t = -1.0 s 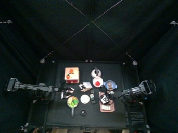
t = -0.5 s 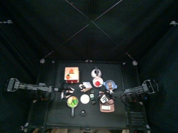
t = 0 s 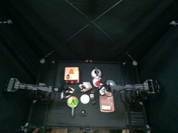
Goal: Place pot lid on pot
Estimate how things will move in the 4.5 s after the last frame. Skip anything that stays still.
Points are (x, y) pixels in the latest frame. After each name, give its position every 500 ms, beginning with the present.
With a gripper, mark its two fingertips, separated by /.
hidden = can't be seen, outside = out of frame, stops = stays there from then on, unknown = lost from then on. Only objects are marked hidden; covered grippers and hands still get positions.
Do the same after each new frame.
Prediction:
robot's right gripper: (99, 89)/(103, 87) (97, 85)/(101, 82) (96, 82)/(99, 80) (96, 82)/(99, 79) (96, 82)/(99, 79) (96, 82)/(99, 79) (95, 82)/(98, 79) stops

